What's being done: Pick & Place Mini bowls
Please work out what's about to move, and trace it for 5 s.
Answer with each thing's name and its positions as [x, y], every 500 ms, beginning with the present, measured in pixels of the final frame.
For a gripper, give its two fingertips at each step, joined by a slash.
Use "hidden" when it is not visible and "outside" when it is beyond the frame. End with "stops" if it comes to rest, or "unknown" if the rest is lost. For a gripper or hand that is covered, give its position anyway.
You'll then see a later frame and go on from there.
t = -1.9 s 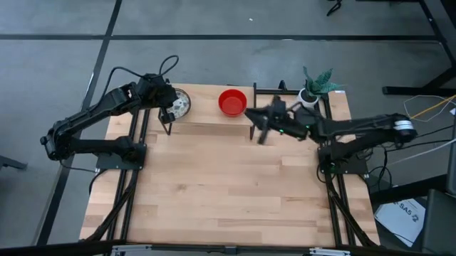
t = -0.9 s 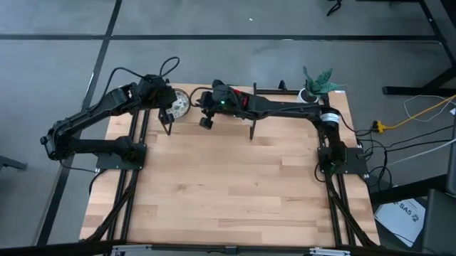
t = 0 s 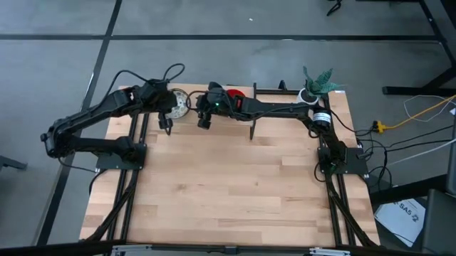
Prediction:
robot's left gripper: [176, 104]/[176, 104] [176, 103]/[176, 103] [177, 104]/[177, 104] [184, 102]/[184, 102] [185, 100]/[185, 100] [187, 98]/[187, 98] [190, 98]/[190, 98] [189, 98]/[189, 98] [190, 99]/[190, 99] [188, 99]/[188, 99] [185, 96]/[185, 97]
robot's right gripper: [194, 105]/[198, 95] [192, 107]/[194, 99] [190, 104]/[192, 95] [189, 105]/[189, 96] [186, 104]/[187, 95] [184, 104]/[187, 95] [184, 101]/[187, 92] [186, 101]/[189, 92] [190, 106]/[192, 97] [192, 108]/[193, 99] [194, 102]/[196, 93]

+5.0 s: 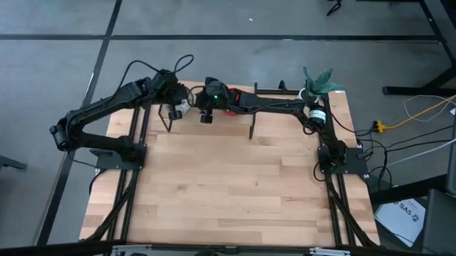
robot's right gripper: [194, 102]/[196, 93] [190, 103]/[191, 94] [190, 101]/[191, 91] [192, 106]/[194, 93] [190, 108]/[191, 90] [186, 107]/[187, 89] [182, 106]/[186, 88] [182, 106]/[187, 89] [183, 104]/[189, 88] [184, 104]/[191, 88] [188, 104]/[195, 87]

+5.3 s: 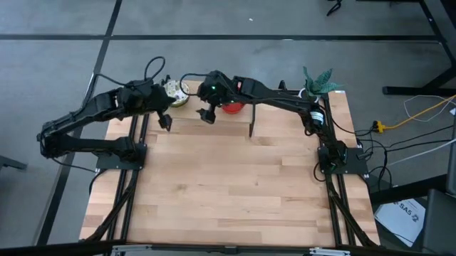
robot's left gripper: [176, 99]/[176, 99] [170, 122]/[170, 123] [163, 135]/[163, 135] [161, 137]/[161, 138] [179, 144]/[179, 145] stops
robot's right gripper: [196, 109]/[201, 91] [205, 134]/[208, 115] [206, 156]/[209, 137] [228, 170]/[225, 151] [242, 168]/[243, 149] [265, 163]/[265, 147] [275, 161]/[274, 146] [278, 152]/[281, 136] stops

